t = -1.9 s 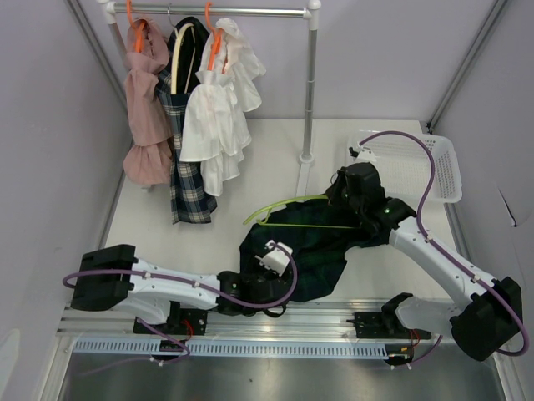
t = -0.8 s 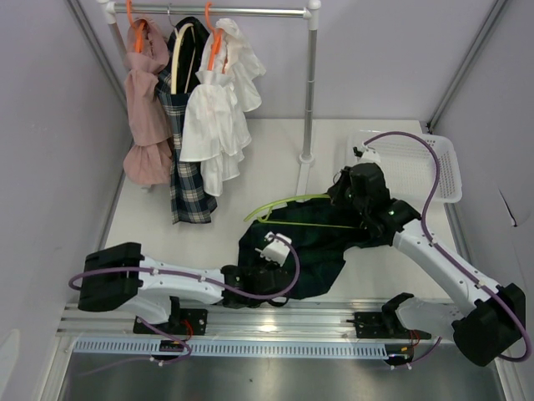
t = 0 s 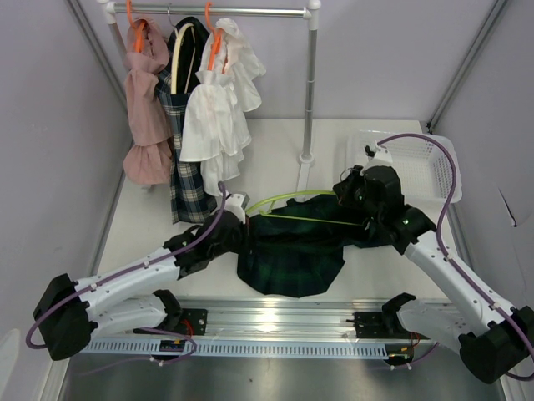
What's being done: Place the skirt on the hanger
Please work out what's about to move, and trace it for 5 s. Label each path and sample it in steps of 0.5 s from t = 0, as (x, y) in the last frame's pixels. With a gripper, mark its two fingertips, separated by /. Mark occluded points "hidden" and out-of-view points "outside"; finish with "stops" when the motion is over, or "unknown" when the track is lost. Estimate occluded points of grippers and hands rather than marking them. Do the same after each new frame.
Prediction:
dark green plaid skirt: (307, 241) (305, 241) (303, 240) (301, 239) (300, 240) (296, 240) (295, 238) (297, 234) (298, 231) (301, 234) (304, 237)
lime green hanger: (326, 206) (325, 207) (322, 205) (320, 203) (318, 203) (317, 206) (315, 203) (311, 194) (309, 189) (314, 194) (319, 199)
robot's left gripper: (257, 238)/(257, 238) (246, 227)/(246, 227) (245, 220)/(245, 220) (242, 224)/(242, 224) (241, 223)/(241, 223) (236, 215)/(236, 215) (237, 208)/(237, 208) (234, 205)/(234, 205) (234, 206)/(234, 206) (237, 209)/(237, 209) (237, 214)/(237, 214)
robot's right gripper: (337, 186)/(337, 186) (336, 186)/(336, 186) (329, 191)/(329, 191) (329, 183)/(329, 183) (331, 183)/(331, 183) (334, 185)/(334, 185) (330, 185)/(331, 185) (327, 170)/(327, 170) (327, 167)/(327, 167) (332, 166)/(332, 166) (340, 176)/(341, 176)

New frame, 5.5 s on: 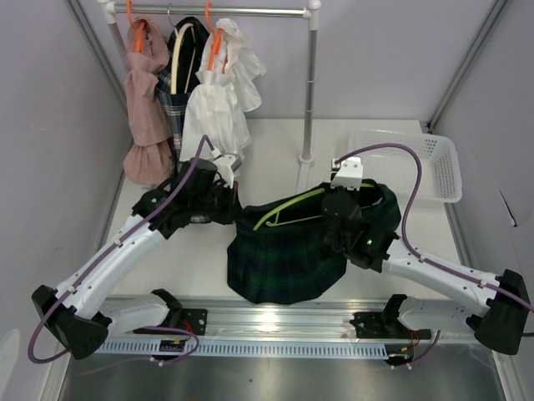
dark green plaid skirt: (306, 240) (310, 241) (310, 241) (310, 239) (307, 226) (311, 225) (312, 239) (313, 253) stops
lime green hanger: (323, 204) (328, 202) (331, 201) (333, 200) (331, 182) (334, 187) (328, 206) (322, 225) (321, 231) stops
robot's left gripper: (245, 216)/(245, 216) (251, 219)/(251, 219) (263, 218)/(263, 218) (270, 213)/(270, 213) (267, 195)/(267, 195) (269, 182)/(269, 182) (272, 168)/(272, 168) (260, 187)/(264, 186) (243, 228)/(254, 231) (251, 239)/(261, 243) (257, 241)/(260, 243)
robot's right gripper: (343, 177)/(343, 177) (352, 176)/(352, 176) (354, 176)/(354, 177) (359, 175)/(359, 175) (358, 153)/(358, 153) (355, 160)/(356, 160) (311, 188)/(311, 188) (321, 200)/(321, 200) (325, 204)/(325, 204) stops

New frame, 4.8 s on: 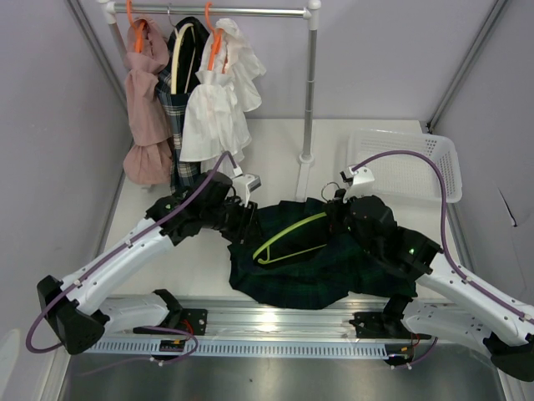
dark green plaid skirt: (315, 256) (315, 256) (315, 250) (312, 237) (301, 233) (294, 236) (292, 240) (295, 243) (300, 248) stops
lime green hanger: (323, 233) (325, 230) (329, 218) (329, 199) (322, 194) (321, 197) (320, 203) (316, 209) (316, 218) stops
robot's left gripper: (255, 238)/(262, 241) (258, 243)/(258, 243) (260, 224)/(260, 224) (261, 211)/(261, 211) (256, 197)/(256, 197) (257, 192)/(257, 192) (257, 192)/(257, 192) (260, 199)/(260, 199) (259, 190)/(267, 195) (289, 209)/(300, 219) (305, 215)/(305, 215)
robot's right gripper: (326, 204)/(326, 204) (327, 204)/(327, 204) (341, 189)/(341, 189) (345, 167)/(346, 167) (331, 169)/(331, 169) (337, 169)/(337, 169) (329, 178)/(329, 177) (327, 177)/(327, 177) (320, 192)/(321, 192) stops

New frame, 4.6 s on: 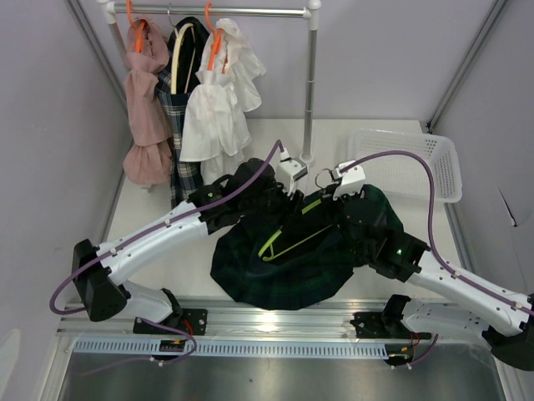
dark green plaid skirt: (302, 249) (302, 249) (302, 247) (303, 245) (304, 244) (310, 241) (311, 239) (308, 234) (305, 232) (301, 230) (290, 222)
lime green hanger: (315, 218) (315, 216) (310, 210) (307, 209) (305, 208) (309, 211) (305, 208) (305, 206) (305, 204) (302, 199) (292, 186)
robot's left gripper: (293, 211)/(304, 222) (305, 215)/(305, 215) (299, 211)/(300, 212) (297, 210)/(298, 211) (297, 211)/(297, 212) (297, 217)/(297, 218) (293, 213)/(294, 214) (292, 203)/(293, 204) (295, 209)/(295, 210) (292, 202)/(292, 203) (285, 194)/(286, 195)
robot's right gripper: (322, 191)/(322, 191) (325, 189)/(325, 189) (328, 177)/(349, 175) (354, 175)/(371, 177) (351, 180)/(355, 181) (366, 170)/(366, 170) (375, 174)/(375, 174) (371, 162)/(371, 162) (369, 159)/(369, 159) (371, 161)/(371, 161) (362, 154)/(379, 157)

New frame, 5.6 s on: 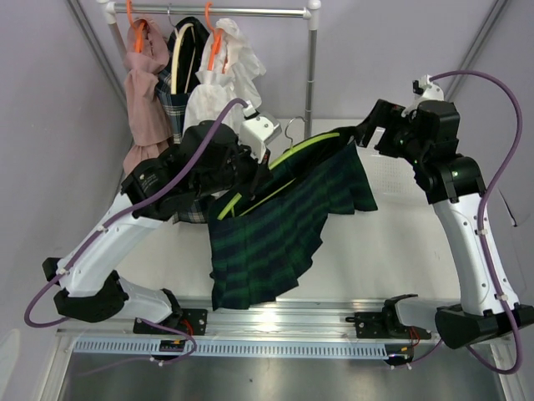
dark green plaid skirt: (277, 212) (267, 216) (234, 177) (254, 152) (262, 115) (268, 97) (272, 95) (272, 99) (258, 121) (260, 116) (262, 113)
lime green hanger: (280, 172) (270, 174) (234, 137) (245, 111) (250, 80) (255, 63) (258, 63) (259, 67) stops
robot's left gripper: (270, 173)/(271, 174) (260, 173)/(261, 174) (226, 134)/(227, 135) (239, 110)/(240, 111) (245, 74)/(246, 74) (250, 60)/(251, 60) (253, 61)/(254, 61) (255, 66)/(256, 66) (227, 35)/(250, 40) (209, 132)/(230, 141) (202, 172)/(221, 181)
robot's right gripper: (356, 129)/(385, 137) (342, 120)/(367, 127) (343, 105)/(368, 114) (342, 107)/(367, 115) (340, 110)/(365, 117) (338, 112)/(364, 119) (337, 116)/(362, 122) (337, 121)/(363, 127) (338, 124)/(364, 130) (345, 146)/(370, 151) (347, 158)/(373, 165)

